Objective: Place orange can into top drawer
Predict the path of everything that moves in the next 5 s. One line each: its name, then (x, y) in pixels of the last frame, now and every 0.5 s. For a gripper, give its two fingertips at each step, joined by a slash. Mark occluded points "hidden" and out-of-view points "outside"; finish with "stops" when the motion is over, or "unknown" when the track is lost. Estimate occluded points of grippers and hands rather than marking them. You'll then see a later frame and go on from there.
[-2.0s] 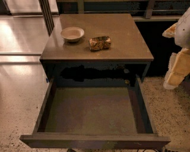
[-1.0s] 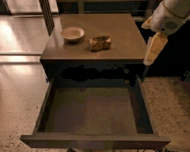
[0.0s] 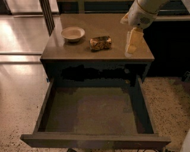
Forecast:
orange can: (100, 43) (100, 43) (100, 43) (100, 43) (100, 43) (100, 43) (100, 44) (100, 45) (100, 45) (100, 45) (104, 42)
robot gripper: (128, 56)/(121, 22) (120, 52)/(113, 19) (112, 49)/(105, 17) (108, 50)/(102, 21) (104, 54)/(98, 28) (101, 56)/(96, 31) (99, 54)/(95, 36) (97, 52)/(95, 41) (97, 51)/(95, 41) (97, 51)/(94, 40) (101, 48)/(97, 36)

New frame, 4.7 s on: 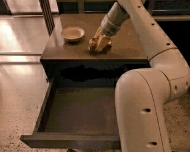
orange can: (100, 45) (104, 43) (104, 47) (102, 57) (103, 61) (107, 72) (109, 91) (106, 101) (102, 110) (98, 110) (97, 110)
robot gripper: (97, 51)/(94, 40) (100, 49)/(97, 36) (99, 54)/(96, 39) (98, 65)/(94, 49) (99, 69)/(96, 54) (102, 81)/(99, 64) (104, 99)/(102, 83) (101, 108)/(99, 93) (97, 118)/(96, 103) (93, 117)/(93, 104) (92, 117)/(93, 103)

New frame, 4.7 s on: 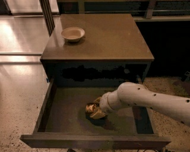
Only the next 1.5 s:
robot gripper: (92, 117)/(92, 104) (92, 117)/(93, 102) (92, 116)/(94, 101) (92, 116)/(94, 100)

